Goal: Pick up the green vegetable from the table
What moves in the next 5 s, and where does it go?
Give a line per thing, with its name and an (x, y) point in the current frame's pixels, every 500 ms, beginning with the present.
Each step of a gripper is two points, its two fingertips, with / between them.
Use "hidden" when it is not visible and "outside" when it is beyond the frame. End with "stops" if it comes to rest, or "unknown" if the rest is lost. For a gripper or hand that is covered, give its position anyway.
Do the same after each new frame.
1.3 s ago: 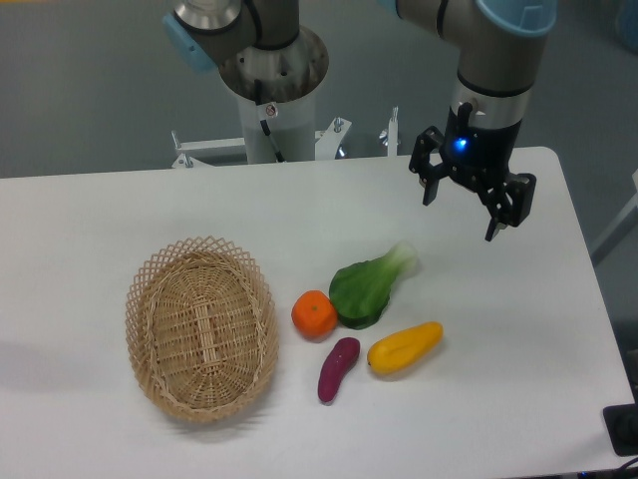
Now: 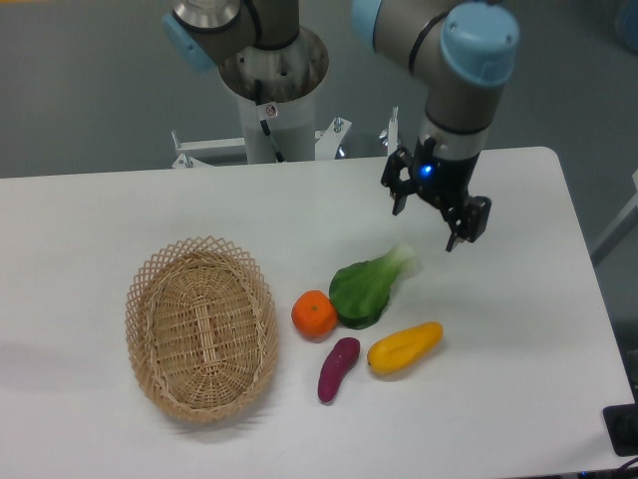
green bok choy: (369, 287) (369, 287) (369, 287) (369, 287) (369, 289) (373, 290) (391, 285) (394, 274) (378, 269) stops
gripper: (448, 244)/(399, 211) (441, 253)/(402, 217) (429, 268)/(392, 235) (414, 269)/(378, 237) (407, 271)/(384, 251) (406, 269)/(392, 257) (433, 260)/(419, 247) (440, 252)/(422, 239) (415, 242)/(394, 230) stops

